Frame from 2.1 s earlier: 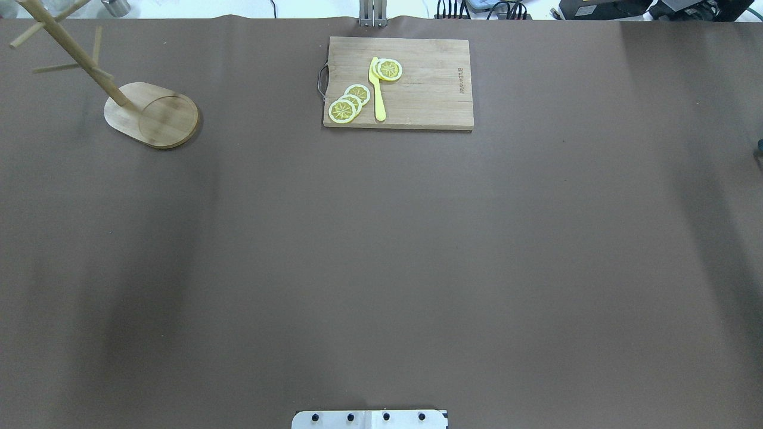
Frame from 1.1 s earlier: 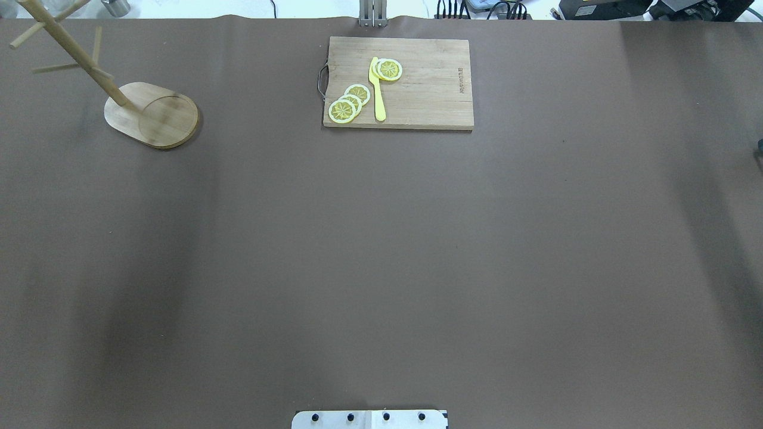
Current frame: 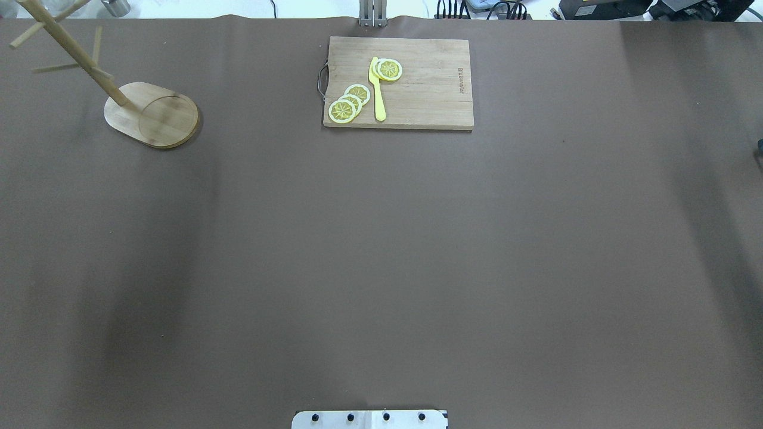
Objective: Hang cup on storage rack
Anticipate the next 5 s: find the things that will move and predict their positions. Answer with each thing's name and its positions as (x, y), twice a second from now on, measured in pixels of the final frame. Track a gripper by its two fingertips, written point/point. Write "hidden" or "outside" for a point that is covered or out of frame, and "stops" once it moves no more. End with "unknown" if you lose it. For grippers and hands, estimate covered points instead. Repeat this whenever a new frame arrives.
blue mug: (761, 148) (761, 148) (761, 148) (761, 148) (761, 148) (761, 148) (761, 148) (761, 135) (761, 84) (737, 36) (640, 62)
robot's right gripper: outside outside outside outside outside outside outside outside outside outside (629, 56)/(631, 56)

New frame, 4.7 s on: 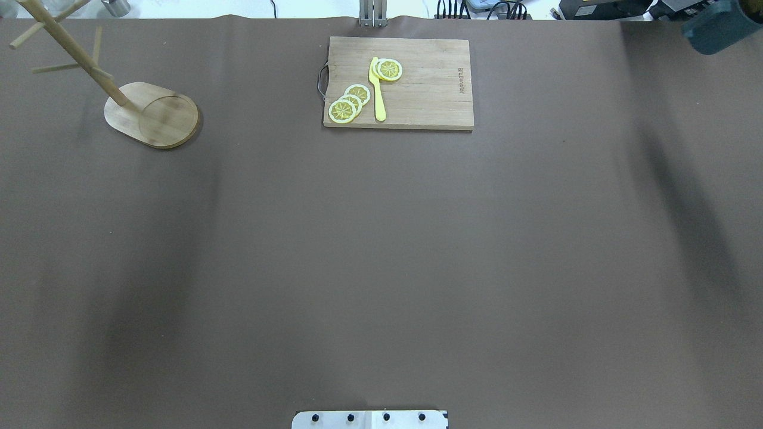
blue mug: (726, 24) (597, 81) (468, 139) (408, 185) (385, 211) (376, 220) (374, 224) stops
robot's right gripper: (750, 22)/(752, 23) (570, 71)/(573, 71) (472, 129)/(474, 129) (425, 185)/(427, 184) (401, 207)/(404, 206) (396, 212)/(398, 211) (393, 217)/(396, 216) (391, 219)/(393, 218) (379, 222)/(401, 214) (364, 205)/(408, 192) (392, 165)/(437, 159)

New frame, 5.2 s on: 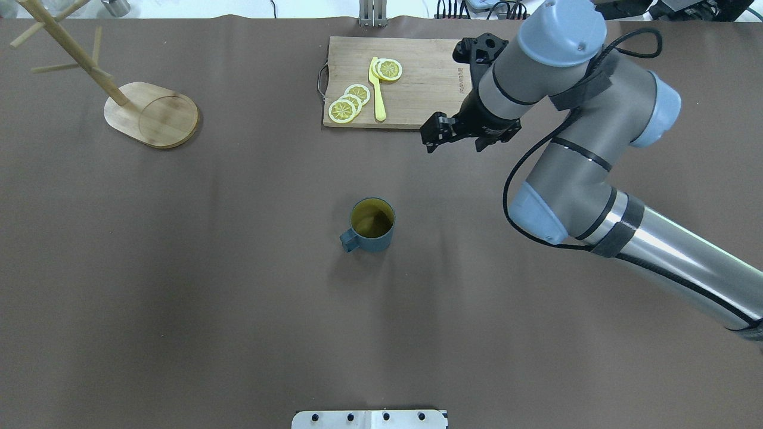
blue mug: (371, 225) (371, 225) (371, 225) (371, 225) (371, 225) (371, 225) (371, 225) (371, 224) (371, 201) (343, 148) (288, 69)
robot's left gripper: outside outside (73, 112)/(99, 137) (193, 154)/(223, 181) (273, 193)/(306, 219) (304, 215)/(336, 241) (328, 224)/(360, 250) (339, 229)/(361, 246) (355, 229)/(362, 235) (331, 164)/(339, 167) (278, 87)/(285, 83)
robot's right gripper: (429, 148)/(473, 147) (539, 118)/(582, 121) (645, 112)/(689, 109) (728, 132)/outside outside outside outside outside outside outside outside

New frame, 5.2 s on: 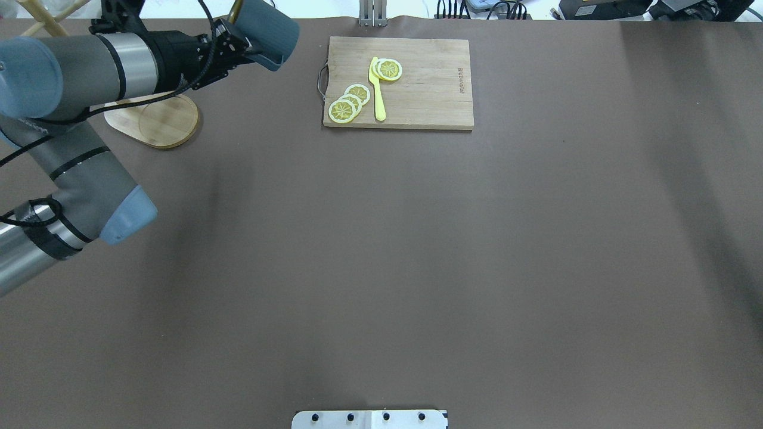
blue mug: (262, 32) hidden hidden hidden (123, 2) (118, 4) (112, 5) (110, 7) (109, 10) (100, 16) (96, 19)
robot's left gripper: (251, 55)/(257, 47) outside outside outside outside (119, 3)/outside (113, 4)/outside (109, 8)/outside (106, 17)/(95, 7) (100, 29)/(89, 19) (97, 32)/(86, 23)

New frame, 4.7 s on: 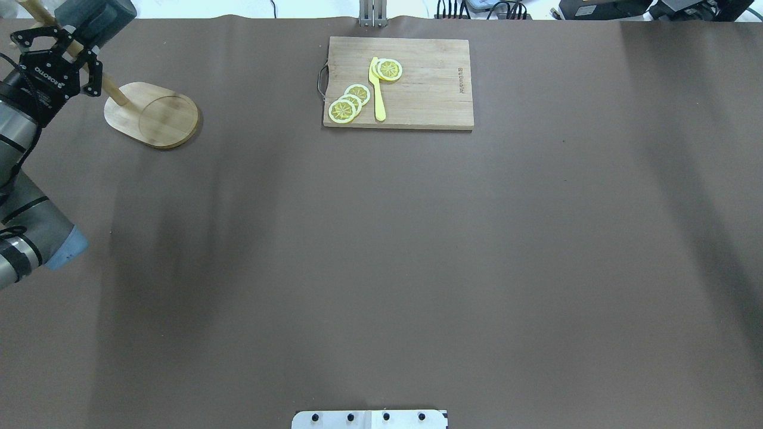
robot's left gripper: (98, 31)/(87, 22) (96, 33)/(85, 24) (96, 39)/(79, 25) (106, 59)/(57, 19) (106, 55)/(56, 15) (77, 61)/(18, 18) (56, 52)/outside (3, 41)/outside outside outside outside

